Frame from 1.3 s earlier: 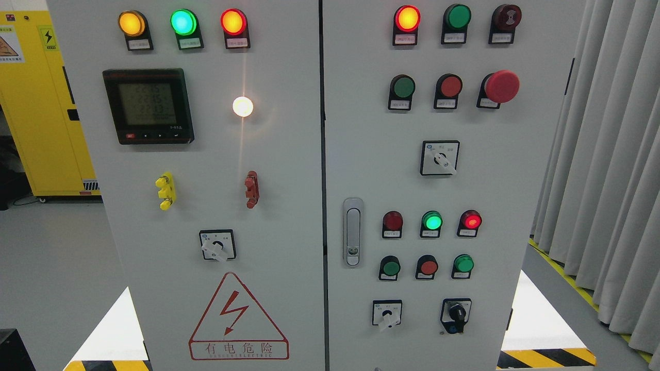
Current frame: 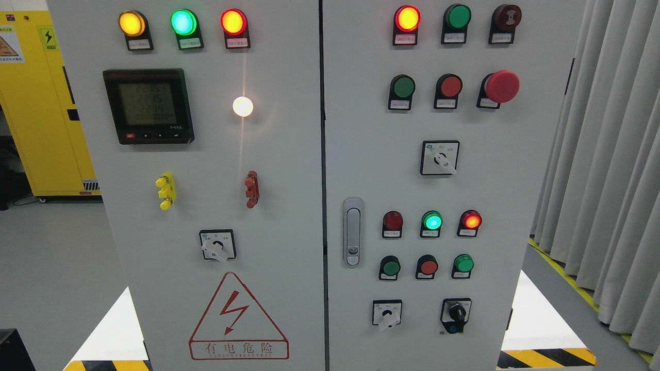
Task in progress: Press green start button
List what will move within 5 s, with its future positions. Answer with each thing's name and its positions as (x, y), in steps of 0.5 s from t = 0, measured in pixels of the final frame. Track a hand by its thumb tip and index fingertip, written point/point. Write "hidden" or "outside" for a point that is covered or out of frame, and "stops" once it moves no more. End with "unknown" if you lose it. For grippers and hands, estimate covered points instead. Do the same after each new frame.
robot hand: outside outside outside outside (379, 368)/(383, 338) (382, 349)/(386, 293) (388, 322)/(387, 272) (388, 316)/(387, 270) (391, 315)/(389, 271) stops

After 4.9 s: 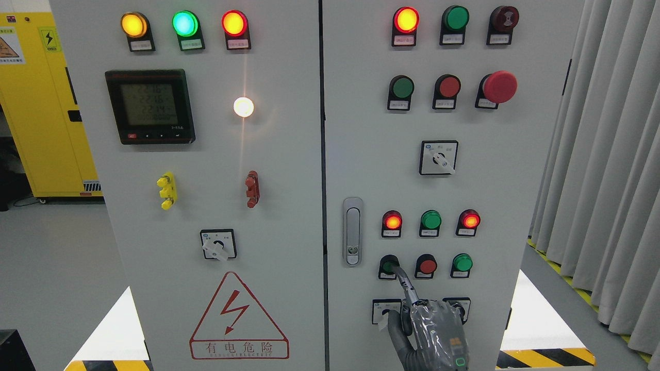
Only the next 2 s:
robot hand: (392, 311)/(393, 268) (393, 315)/(394, 270) (395, 320)/(396, 274) (391, 336)/(401, 295) (383, 340)/(406, 315)

